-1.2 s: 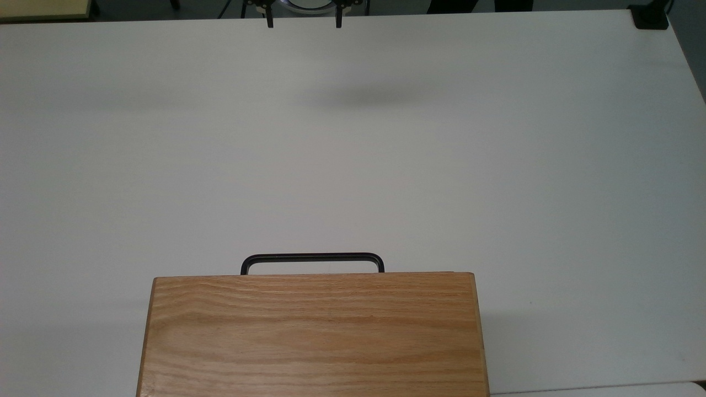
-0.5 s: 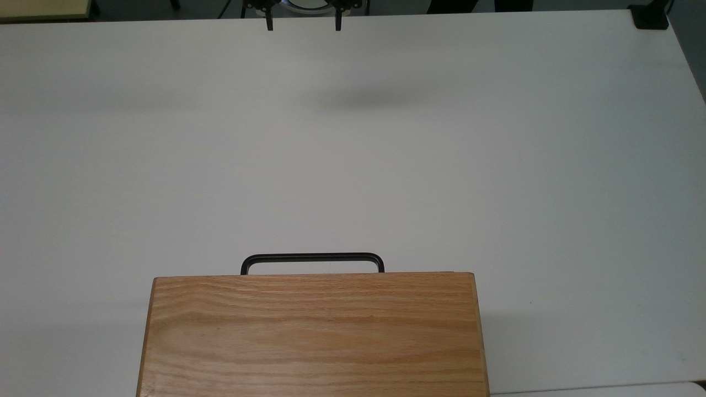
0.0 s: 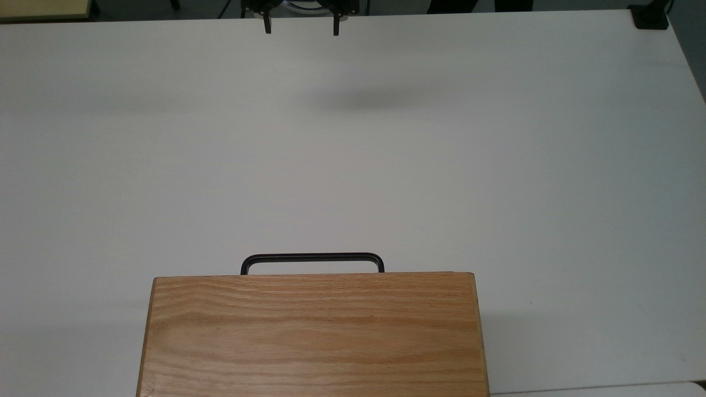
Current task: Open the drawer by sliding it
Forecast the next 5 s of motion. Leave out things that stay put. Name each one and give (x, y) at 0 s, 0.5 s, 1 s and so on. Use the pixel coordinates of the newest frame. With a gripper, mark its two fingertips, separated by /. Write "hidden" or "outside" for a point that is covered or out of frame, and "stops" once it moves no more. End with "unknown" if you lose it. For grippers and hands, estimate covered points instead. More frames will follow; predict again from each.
wooden drawer with black handle: (316, 353) (316, 353) (316, 353) (316, 353) (316, 353) (316, 353) (316, 353) (316, 353) (316, 349) (316, 339) (316, 287)
gripper: (273, 30)/(333, 32) (281, 14)/(335, 38) (313, 25)/(347, 59) (326, 118)/(339, 154) (337, 181)/(346, 211) (330, 223)/(335, 247) (306, 250)/(303, 265) (311, 255)/(309, 267) (313, 260)/(312, 265) (314, 250)/(313, 255) (315, 198)/(315, 203)

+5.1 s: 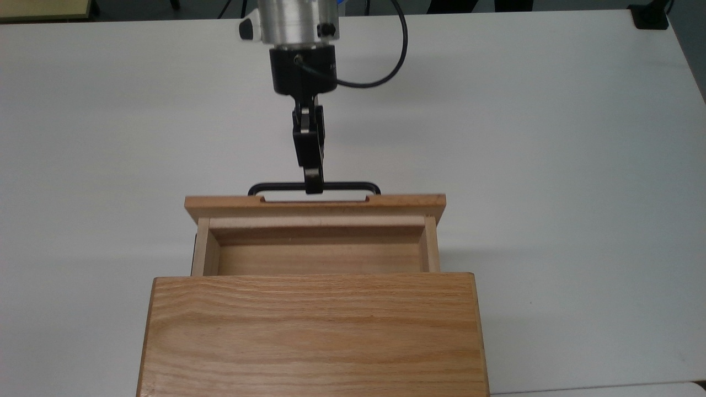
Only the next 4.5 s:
wooden drawer with black handle: (316, 277) (316, 235) (316, 219) stops
gripper: (316, 190)/(315, 194) (316, 145)/(315, 148) (316, 134)/(315, 139) (311, 91)/(303, 112) (302, 44)/(311, 71) (290, 19)/(329, 47) (274, 14)/(330, 32) (267, 17)/(327, 32) (289, 19)/(349, 25) (297, 21)/(357, 22)

